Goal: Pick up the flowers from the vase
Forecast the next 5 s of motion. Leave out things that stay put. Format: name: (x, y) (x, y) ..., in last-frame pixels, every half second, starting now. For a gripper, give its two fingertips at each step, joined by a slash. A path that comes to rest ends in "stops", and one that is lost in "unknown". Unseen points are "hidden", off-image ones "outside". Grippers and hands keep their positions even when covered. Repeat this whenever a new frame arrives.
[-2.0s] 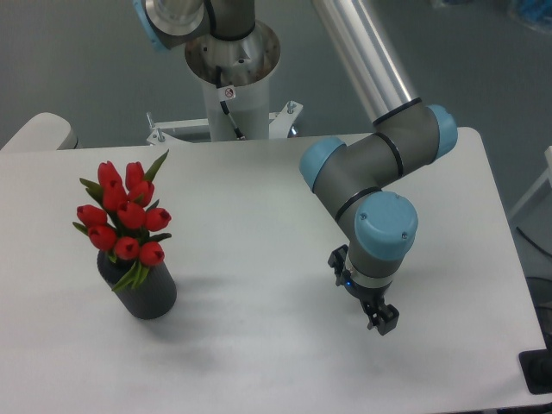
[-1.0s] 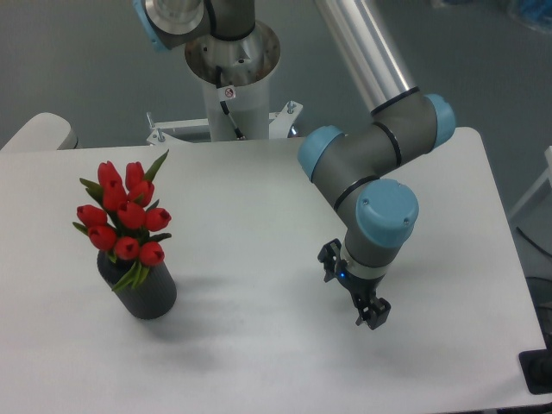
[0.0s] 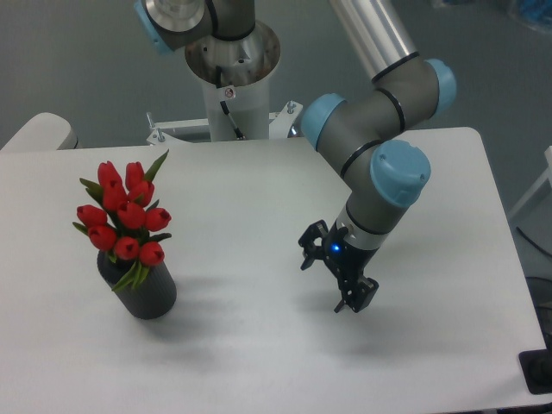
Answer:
gripper: (337, 308)/(306, 268) (312, 304)/(280, 264) (303, 301)/(270, 261) (295, 300)/(262, 259) (292, 299)/(259, 259) (292, 299)/(258, 259) (283, 298)/(249, 257) (278, 295)/(243, 253) (256, 273)/(223, 232) (224, 256)/(192, 213) (215, 250)/(185, 208)

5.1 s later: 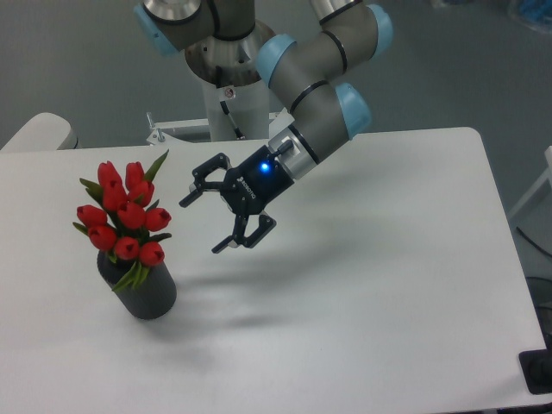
red tulip bouquet: (126, 228) (126, 228) (126, 228) (124, 228) (116, 226) (110, 223) (108, 214) (107, 201) (123, 192) (145, 181) (174, 177)
gripper: (215, 250)/(185, 207) (190, 249)/(162, 205) (165, 255)/(140, 208) (139, 259)/(119, 211) (114, 251)/(104, 223) (109, 239)/(109, 238) (101, 228)/(101, 227) (99, 218)/(99, 217) (115, 214)/(115, 213) (133, 203)/(132, 202) (155, 200)/(154, 199)

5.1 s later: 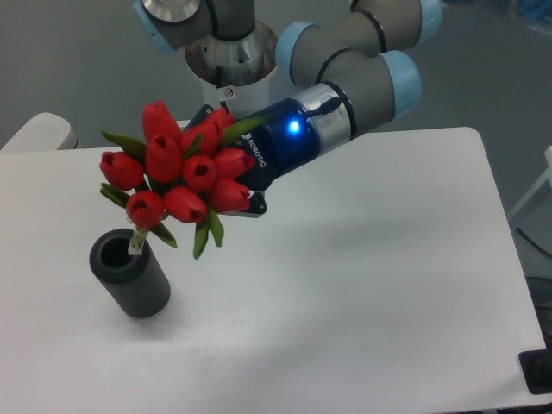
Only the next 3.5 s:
red tulip bouquet: (178, 177) (223, 216) (295, 283) (345, 320) (352, 326) stops
gripper: (159, 201)/(159, 199) (192, 224)/(192, 224) (277, 300)/(277, 300) (330, 328)/(330, 328) (352, 329)/(352, 329) (357, 307)/(357, 307) (360, 303)/(360, 303) (367, 306)/(367, 306)

